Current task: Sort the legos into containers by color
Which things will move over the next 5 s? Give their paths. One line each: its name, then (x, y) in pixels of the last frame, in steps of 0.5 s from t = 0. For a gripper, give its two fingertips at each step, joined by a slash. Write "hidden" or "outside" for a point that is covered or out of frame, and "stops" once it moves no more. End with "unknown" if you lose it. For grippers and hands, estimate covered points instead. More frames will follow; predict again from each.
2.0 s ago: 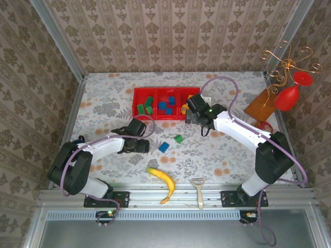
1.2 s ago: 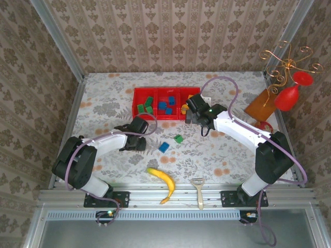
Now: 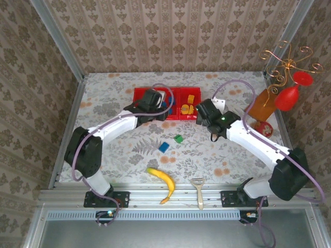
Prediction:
robot's left gripper: (160, 111)/(166, 112) (182, 97)/(187, 99) (187, 92)/(194, 95) (183, 92)/(193, 96) (168, 101)/(182, 108) (164, 125)/(176, 134) (169, 132)/(179, 143) (172, 133)/(181, 143) (174, 134)/(182, 142) (175, 134)/(180, 140) (174, 135)/(179, 139)
robot's right gripper: (204, 116)/(224, 119) (211, 116)/(231, 121) stops

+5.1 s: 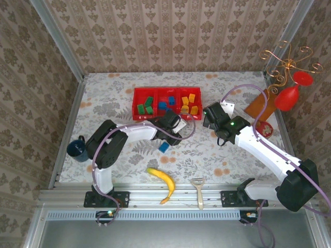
robot's left gripper: (174, 135)/(178, 139) (169, 131)/(173, 135) (164, 130)/(169, 133) (162, 130)/(167, 132) (161, 129)/(166, 131) (147, 115)/(153, 116) (133, 103)/(139, 103) (136, 96)/(141, 97) (137, 95)/(144, 96) (137, 95)/(147, 96) (130, 90)/(143, 90)
robot's right gripper: (212, 118)/(232, 123) (212, 118)/(232, 123) (212, 118)/(232, 123) (211, 119)/(231, 123) (210, 118)/(230, 123) (202, 120)/(222, 123) (192, 124)/(211, 125) (185, 127)/(204, 127) (178, 131)/(196, 130) (172, 134)/(191, 132) (167, 137)/(186, 134)

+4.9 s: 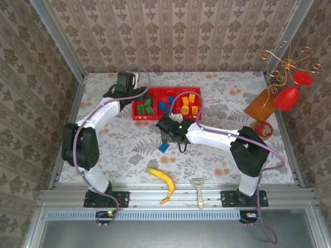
robot's left gripper: (133, 91)/(145, 92) (116, 95)/(135, 95) (105, 102)/(124, 99) (103, 103)/(122, 99) (103, 103)/(122, 99) (103, 103)/(122, 99) (103, 103)/(122, 99) (102, 103)/(121, 99) (99, 104)/(118, 99) (97, 104)/(116, 99) (96, 105)/(115, 100)
robot's right gripper: (168, 136)/(187, 134) (163, 138)/(181, 136) (158, 142)/(175, 139) (160, 146)/(178, 142) (163, 149)/(180, 145) (163, 150)/(178, 146) (164, 150)/(173, 148) (169, 148)/(172, 147) (174, 130)/(178, 129) (174, 109)/(178, 108) (170, 103)/(174, 102)

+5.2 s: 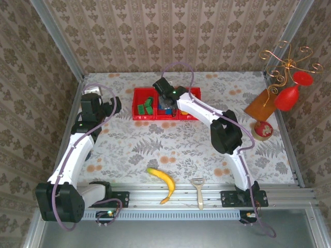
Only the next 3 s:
robot's left gripper: (96, 105)/(115, 100) (95, 107)/(113, 101) (94, 113)/(112, 107) (96, 121)/(114, 119) (100, 118)/(118, 117) (100, 120)/(117, 120) (103, 117)/(120, 118)
robot's right gripper: (168, 102)/(172, 101) (163, 99)/(173, 97) (177, 102)/(191, 99) (211, 116)/(231, 116) (229, 119)/(249, 121) (229, 115)/(248, 116) (223, 115)/(241, 115)

